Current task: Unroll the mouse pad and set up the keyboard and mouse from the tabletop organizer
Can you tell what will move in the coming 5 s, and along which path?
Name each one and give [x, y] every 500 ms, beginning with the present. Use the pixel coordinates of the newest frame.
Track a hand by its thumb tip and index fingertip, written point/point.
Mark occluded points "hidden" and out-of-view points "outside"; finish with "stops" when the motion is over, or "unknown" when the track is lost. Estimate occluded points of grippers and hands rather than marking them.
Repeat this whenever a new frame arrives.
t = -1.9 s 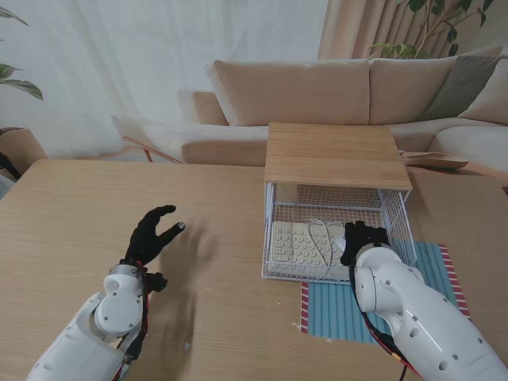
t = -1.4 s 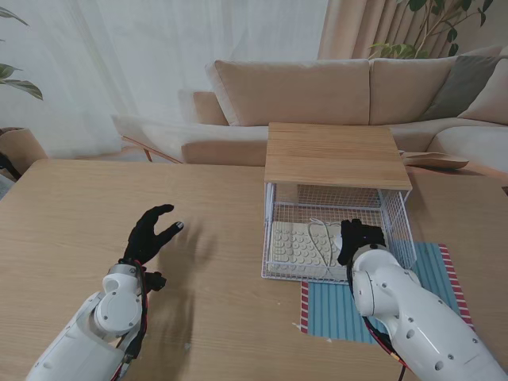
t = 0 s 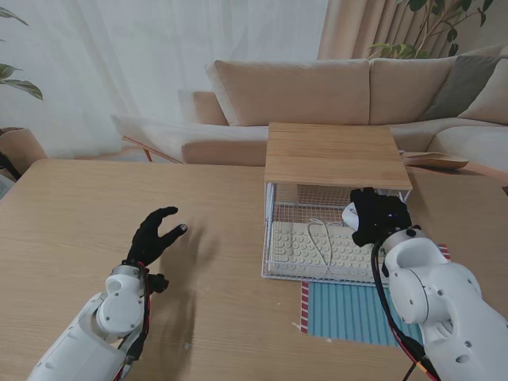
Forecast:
white computer mouse: [362, 220] [395, 229] [427, 239] [443, 257] [442, 278] [431, 295] [425, 302] [424, 302] [424, 302] [424, 302] hidden
right robot hand: [355, 238]/[354, 193] [385, 246]/[390, 199] [414, 254]/[426, 206] [428, 270]/[446, 225] [425, 292]/[446, 248] [413, 308]/[433, 266] [405, 311]/[423, 272] [403, 304]/[421, 266] [404, 292]/[423, 255] [402, 275]/[420, 235] [351, 253]/[358, 216]

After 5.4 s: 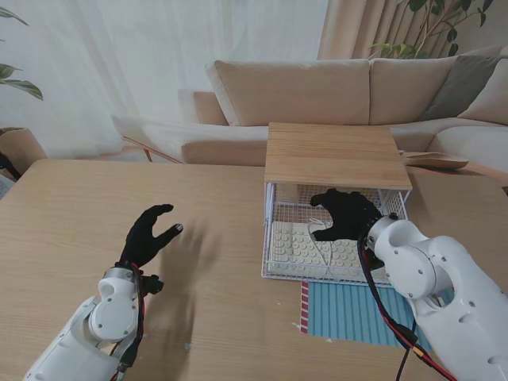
left robot hand: [181, 227]/[172, 207] [182, 229]/[173, 208] [188, 232]/[179, 208] [210, 245]/[204, 207] [239, 262]/[239, 208] [258, 267]/[261, 212] [269, 265]/[273, 213] [274, 262]/[279, 214] stops
right robot hand: [313, 236]/[311, 202] [306, 233]/[307, 205] [304, 232]/[307, 207] [303, 233]/[308, 211] [301, 235]/[307, 216] [299, 237]/[307, 218] [299, 237]/[307, 219] [299, 236]/[306, 221] [299, 234]/[307, 222] [300, 228]/[309, 219] [301, 224]/[311, 215]

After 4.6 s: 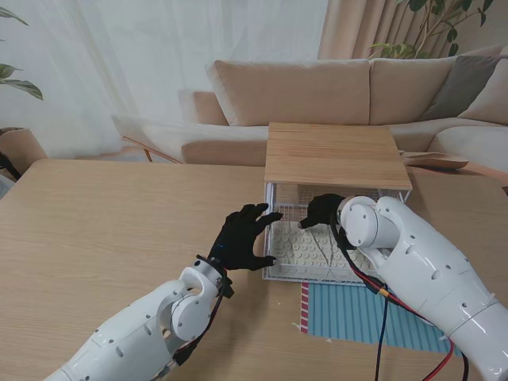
right robot hand: [300, 225]/[310, 217] [301, 224]/[311, 215] [302, 217]/[313, 212] [301, 219]/[312, 213] [301, 222]/[311, 214] [303, 227]/[309, 216] [307, 233]/[307, 220] [310, 238]/[304, 221] [316, 242]/[305, 222] [316, 244]/[306, 222] [317, 246]/[306, 223]

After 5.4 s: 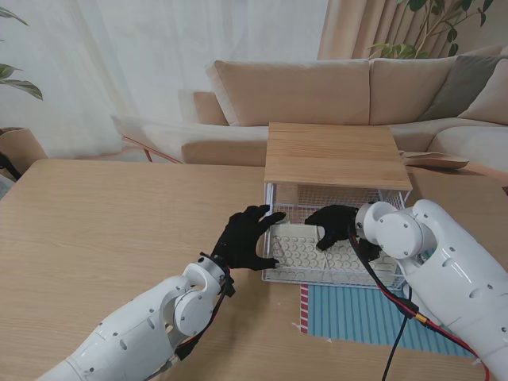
cream keyboard with cable: [333, 255] [333, 255] [333, 255] [333, 247] [333, 240] [334, 231] [335, 219] [320, 209] [300, 207] [285, 213] [279, 219]
left robot hand: [279, 264]/[285, 215] [278, 261]/[280, 209] [267, 243]/[264, 191] [260, 238]/[254, 187] [252, 234]/[244, 184] [245, 229]/[235, 180] [234, 224]/[223, 177] [206, 223]/[192, 177] [186, 220]/[168, 177] [194, 228]/[177, 181] [215, 233]/[206, 180]
right robot hand: [318, 248]/[306, 223] [318, 249]/[306, 223] [320, 250]/[307, 224] [321, 243]/[308, 216] [323, 235]/[309, 209] [324, 227]/[311, 200] [327, 216]/[312, 189] [320, 206]/[304, 176] [309, 204]/[292, 171] [296, 209]/[277, 176] [290, 215]/[272, 181]

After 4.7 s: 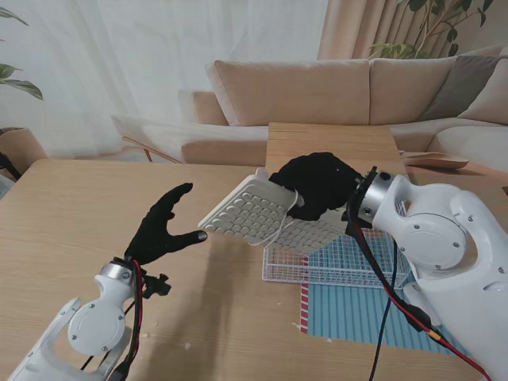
cream keyboard with cable: [279, 216] [279, 222] [281, 217] [282, 216] [279, 219] [277, 226] [269, 230] [251, 235] [236, 239] [229, 249] [216, 257]
left robot hand: [206, 236]/[191, 185] [222, 231]/[217, 176] [205, 218]/[198, 165] [223, 237]/[219, 178] [238, 237]/[235, 192] [234, 235]/[224, 204] [223, 234]/[209, 207] [204, 241]/[186, 214] [188, 247]/[166, 222] [188, 248]/[169, 225] [179, 252]/[161, 232]
right robot hand: [290, 213]/[271, 179] [291, 216]/[272, 182] [293, 210]/[275, 179] [294, 209]/[275, 179] [287, 211]/[266, 183] [278, 219]/[256, 190] [267, 223]/[244, 194] [247, 228]/[223, 200] [231, 232]/[207, 203] [245, 241]/[227, 212] [262, 245]/[250, 210]

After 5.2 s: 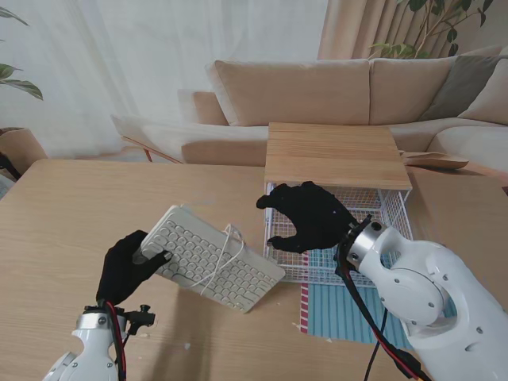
cream keyboard with cable: [209, 260] [191, 263] [175, 268] [178, 275] [176, 280] stops
left robot hand: [171, 255]/[152, 236] [153, 256]/[132, 240] [139, 252]/[117, 243] [138, 259]/[119, 252] [131, 266]/[113, 257] [138, 262]/[123, 242] [169, 245]/[157, 207] [193, 253]/[187, 211] [197, 253]/[191, 213] stops
right robot hand: [268, 242]/[258, 205] [285, 232]/[281, 191] [292, 227]/[291, 188] [294, 226]/[294, 189] [294, 226]/[295, 190] [294, 227]/[296, 192] [294, 232]/[293, 197] [293, 255]/[290, 221] [300, 296]/[297, 266] [312, 312]/[309, 286] [318, 306]/[316, 281]

